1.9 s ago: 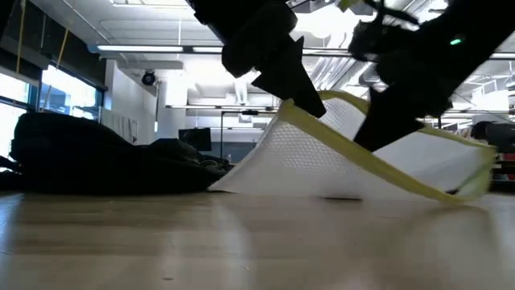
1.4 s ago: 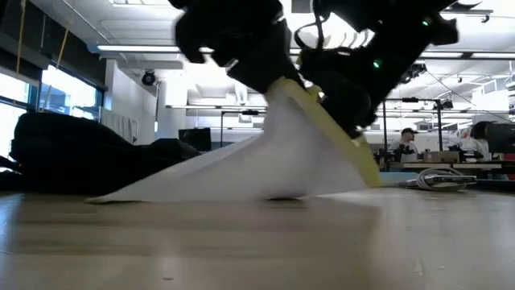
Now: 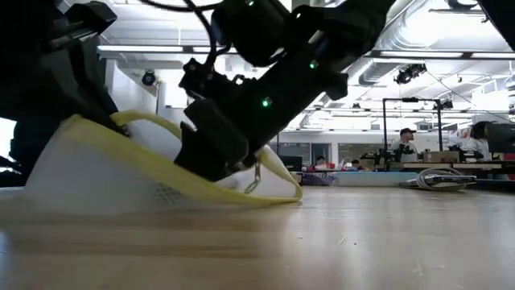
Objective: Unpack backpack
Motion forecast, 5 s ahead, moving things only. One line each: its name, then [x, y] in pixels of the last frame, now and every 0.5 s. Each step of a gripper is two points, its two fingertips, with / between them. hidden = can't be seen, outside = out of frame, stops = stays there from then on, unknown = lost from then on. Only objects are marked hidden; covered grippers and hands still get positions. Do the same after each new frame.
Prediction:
white mesh pouch with yellow zipper: [145, 167] [149, 165] [157, 164] [157, 165] [153, 166] [145, 166] [215, 151] [286, 137] [280, 139] stops
small light gray item: hidden hidden [321, 63] [261, 120] hidden hidden hidden hidden hidden hidden hidden
robot's left gripper: [124, 125]/[124, 125] [125, 126]/[125, 126] [125, 128]/[125, 128] [123, 129]/[123, 129] [117, 129]/[117, 129] [114, 123]/[114, 123] outside [229, 53]/[229, 53] [209, 71]/[209, 71] [190, 53]/[190, 53] [165, 45]/[165, 45]
robot's right gripper: [160, 201]/[181, 193] [198, 204]/[206, 201] [335, 78]/[321, 84] [244, 122]/[253, 125] [229, 160]/[247, 165] [295, 132]/[302, 118] [378, 152]/[381, 134] [349, 154]/[363, 150] [347, 173]/[361, 171] [324, 141]/[340, 144] [311, 166]/[331, 168]

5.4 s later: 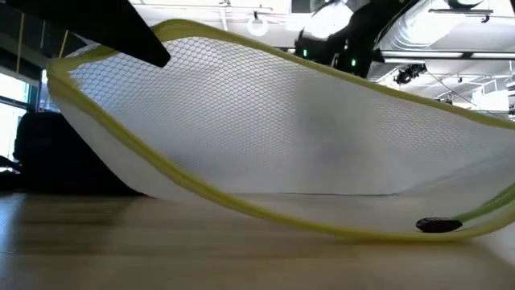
white mesh pouch with yellow zipper: [282, 137] [283, 137] [294, 137] [308, 137] [295, 137] [290, 140] [266, 148] [173, 129] [227, 133] [248, 138] [253, 140]
robot's left gripper: [168, 40]/[168, 40] [170, 39]/[170, 39] [170, 39]/[170, 39] [177, 43]/[177, 43] [160, 48]/[160, 48] [165, 61]/[165, 61] [138, 75]/[138, 75] [109, 13]/[109, 13] [206, 44]/[206, 44] [208, 54]/[208, 54] [206, 53]/[206, 53]
robot's right gripper: [315, 168]/[332, 164] [330, 173]/[332, 172] [351, 183]/[351, 183] [415, 125]/[415, 125] [425, 132]/[428, 129] [371, 31]/[357, 66] outside [315, 177]/[319, 181] [318, 102]/[320, 111] [385, 94]/[388, 99] [484, 90]/[446, 116]

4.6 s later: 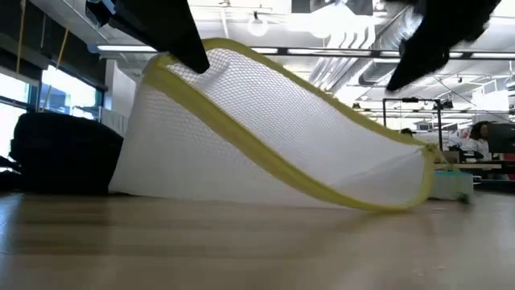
white mesh pouch with yellow zipper: [253, 139] [253, 140] [253, 140] [253, 141] [249, 143] [250, 144] [242, 142] [240, 142] [271, 163] [274, 180] [274, 183]
white and blue weekly pill organizer: [424, 185] [424, 185] [424, 185] [424, 185] [424, 185] [438, 187] [465, 191] [465, 191] [465, 191] [468, 191] [477, 192]
robot's left gripper: [207, 54]/[207, 54] [203, 51]/[203, 51] [222, 23]/[222, 23] [245, 59]/[245, 59] [194, 78]/[194, 78] [190, 78]/[190, 78] [199, 99]/[203, 102] [176, 89]/[179, 93] [250, 31]/[262, 14] [431, 53]/[471, 31] [428, 121]/[459, 114]
robot's right gripper: [398, 78]/[390, 91] [436, 151]/[416, 157] [326, 147]/[327, 149] [411, 22]/[368, 60] [418, 138]/[423, 135] [427, 174]/[432, 175] [460, 110]/[456, 118] outside outside/[512, 132] outside outside

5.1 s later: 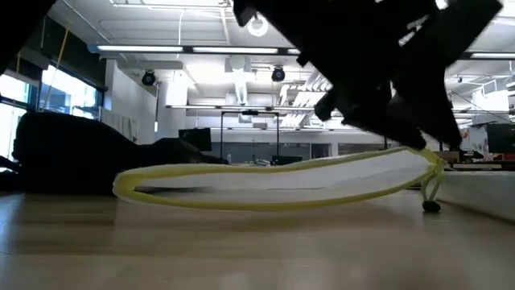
white mesh pouch with yellow zipper: [274, 184] [274, 187] [274, 187] [274, 186] [274, 192] [274, 194] [275, 196] stops
white and blue weekly pill organizer: [480, 193] [479, 195] [475, 197] [471, 199] [476, 200] [481, 193] [482, 193] [484, 194] [488, 197] stops
robot's left gripper: [429, 131]/[460, 126] [434, 161]/[464, 161] [447, 170]/[480, 171] [400, 116]/[422, 121] [397, 195]/[415, 202] [400, 205]/[413, 210] [409, 202]/[423, 207] [409, 202]/[423, 207] [410, 202]/[424, 207] [429, 137]/[443, 139] [437, 147]/[441, 147]
robot's right gripper: outside outside outside outside outside [512, 174]/outside [511, 144]/outside outside outside outside outside

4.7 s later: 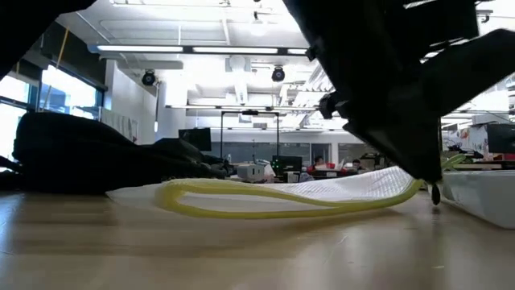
white mesh pouch with yellow zipper: [278, 196] [278, 196] [269, 195] [261, 195] [250, 194] [231, 196] [224, 198] [228, 199] [232, 200] [245, 177] [278, 152]
white and blue weekly pill organizer: [491, 197] [491, 197] [486, 189] [481, 181] [472, 169] [474, 104] hidden hidden hidden [475, 52] [431, 101]
robot's left gripper: [430, 157]/[440, 159] [475, 130]/[478, 130] [448, 165]/[448, 165] [447, 175]/[447, 175] [464, 162]/[464, 162] [352, 29]/[352, 29] [216, 123]/[206, 125] [242, 126]/[229, 134] [204, 176]/[195, 187] [265, 126]/[265, 126] [281, 61]/[281, 61]
robot's right gripper: outside outside outside [491, 150]/outside [474, 156]/[486, 172] outside outside outside outside outside [509, 69]/[509, 101]

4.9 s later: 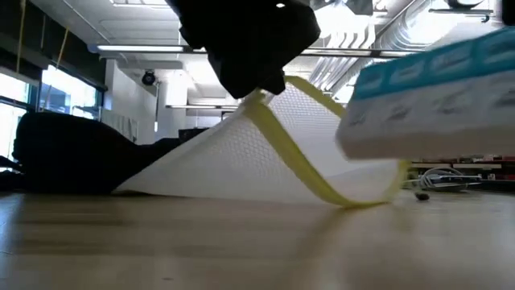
white mesh pouch with yellow zipper: [274, 155] [297, 141] [282, 140] [292, 141] [302, 141] [321, 141] [330, 138] [310, 130] [293, 129] [268, 128] [241, 126]
white and blue weekly pill organizer: [443, 98] [382, 114] [355, 151] [377, 179] [394, 192] [318, 170] [312, 179] [310, 188] [310, 187] hidden hidden
robot's left gripper: [281, 71]/[281, 71] [284, 29]/[284, 29] [284, 29]/[284, 29] [283, 34]/[283, 34] [283, 38]/[283, 38] [291, 48]/[291, 48] [292, 41]/[292, 41] outside [276, 11]/[276, 11] stops
robot's right gripper: outside [369, 100]/[375, 121] [350, 106]/[360, 146] [438, 100]/[426, 128] outside [439, 130]/[411, 188] [404, 88]/[366, 158] [306, 118]/[307, 150] [394, 177]/[385, 197] [280, 157]/[302, 172] [228, 157]/[246, 180]

